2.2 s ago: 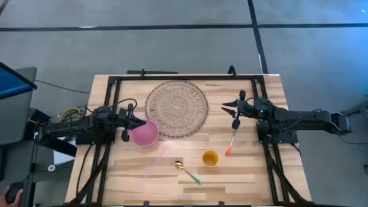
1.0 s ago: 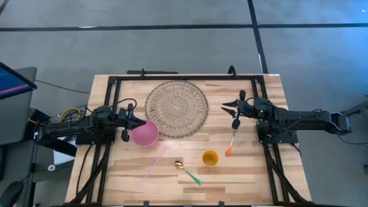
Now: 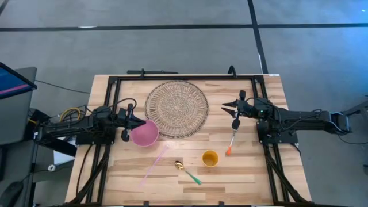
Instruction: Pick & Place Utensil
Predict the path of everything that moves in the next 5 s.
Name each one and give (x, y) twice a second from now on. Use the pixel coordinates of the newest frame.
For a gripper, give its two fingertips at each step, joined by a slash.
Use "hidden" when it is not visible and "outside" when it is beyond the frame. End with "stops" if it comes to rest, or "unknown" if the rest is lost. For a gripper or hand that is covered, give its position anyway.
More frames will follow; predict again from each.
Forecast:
pink bowl: (144, 133) (144, 133) (144, 133) (144, 133) (144, 133) (144, 133) (144, 133) (144, 133) (144, 133) (149, 131) (157, 127)
robot's left gripper: (146, 123)/(146, 123) (146, 123)/(146, 123) (146, 123)/(146, 123) (146, 122)/(146, 123) (147, 120)/(147, 122) (156, 120)/(155, 124) (154, 135)/(153, 138) (148, 145)/(147, 149) (148, 143)/(148, 146) (148, 145)/(148, 145) (154, 144)/(154, 144)
robot's right gripper: (221, 107)/(222, 104) (221, 107)/(222, 104) (221, 107)/(222, 104) (221, 107)/(222, 104) (222, 101)/(223, 99) (222, 100)/(223, 97) (216, 106)/(218, 98) (214, 103)/(217, 95) stops

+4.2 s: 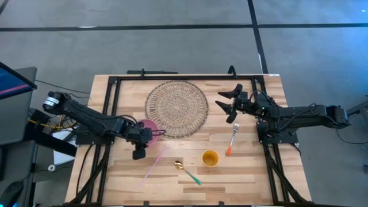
pink bowl: (144, 133) (152, 129) (160, 126) (166, 121) (172, 117) (175, 117) stops
robot's left gripper: (147, 143)/(147, 147) (148, 144)/(148, 145) (158, 143)/(158, 143) (171, 139)/(171, 140) (173, 129)/(173, 129) (174, 130)/(174, 131) (177, 128)/(176, 131) (177, 124)/(176, 128) (170, 120)/(170, 124) (165, 122)/(164, 126) (163, 124)/(162, 128)
robot's right gripper: (215, 101)/(218, 93) (215, 100)/(218, 93) (216, 100)/(218, 93) (216, 100)/(218, 92) (216, 100)/(218, 92) (216, 100)/(218, 92) (216, 100)/(218, 92) (216, 100)/(218, 92) (205, 114)/(205, 106) (192, 129)/(192, 121) (210, 124)/(215, 118)

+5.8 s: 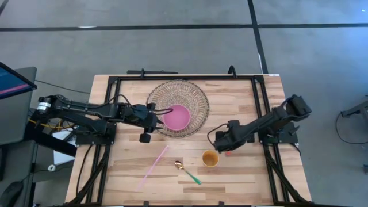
orange-handled fork: (232, 140) (232, 140) (230, 135) (224, 126) (212, 123) (198, 122) (185, 121) (184, 120) stops
robot's right gripper: (229, 137)/(236, 137) (230, 137)/(236, 138) (230, 136)/(230, 136) (222, 126)/(223, 126) (197, 118)/(197, 118) (189, 117)/(189, 117) (182, 122)/(182, 122) (181, 120)/(181, 120) stops

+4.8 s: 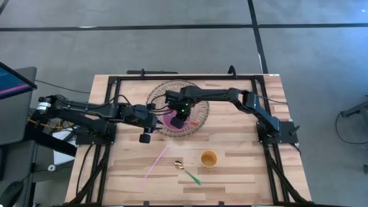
robot's left gripper: (163, 124)/(162, 128) (163, 124)/(162, 128) (163, 124)/(162, 128) (163, 124)/(162, 128) (163, 125)/(162, 129) (160, 131)/(159, 135) (159, 140)/(158, 144) (156, 144)/(154, 148) (163, 138)/(162, 142) (157, 141)/(156, 145) (151, 138)/(150, 142)
robot's right gripper: (180, 121)/(181, 121) (179, 121)/(180, 120) (176, 117)/(178, 115) (177, 125)/(178, 123) (175, 140)/(176, 137) (178, 152)/(179, 149) (178, 147)/(179, 145) (183, 133)/(185, 130) (176, 121)/(178, 119) (188, 122)/(190, 120) (192, 140)/(193, 138)

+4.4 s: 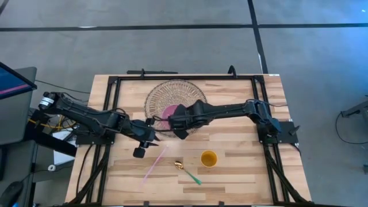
green-handled gold spoon: (187, 172) (187, 172) (187, 172) (187, 172) (187, 172) (187, 172) (187, 172) (187, 172) (188, 171) (185, 166) (180, 159)
robot's left gripper: (159, 141)/(158, 145) (151, 139)/(150, 142) stops
robot's right gripper: (187, 120)/(189, 118) (191, 136)/(193, 134) (191, 160)/(192, 157) (197, 160)/(198, 157) (191, 175)/(191, 172) (185, 173)/(186, 171) (184, 177)/(185, 171) (186, 175)/(188, 170) (187, 174)/(188, 171) (185, 170)/(185, 169) (178, 158)/(178, 158)

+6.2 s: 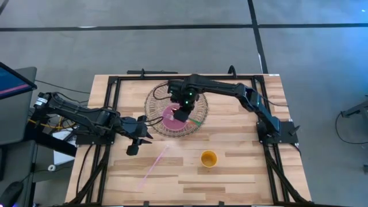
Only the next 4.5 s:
green-handled gold spoon: (185, 117) (182, 115) (180, 115) (182, 117) (181, 117) (181, 119) (182, 120) (181, 123) (179, 122) (175, 120)
robot's left gripper: (153, 139)/(152, 143) (153, 139)/(152, 143) (153, 139)/(152, 143) (153, 139)/(152, 143) (153, 139)/(152, 143) (166, 124)/(166, 128) (167, 118)/(167, 120) (166, 116)/(166, 116) stops
robot's right gripper: (184, 116)/(184, 116) (177, 112)/(178, 111) (180, 115)/(180, 115) (179, 117)/(179, 117) (178, 118)/(178, 117) (178, 118)/(178, 117) (178, 122)/(178, 121) (178, 124)/(178, 124) (178, 122)/(178, 122) (175, 122)/(177, 121)

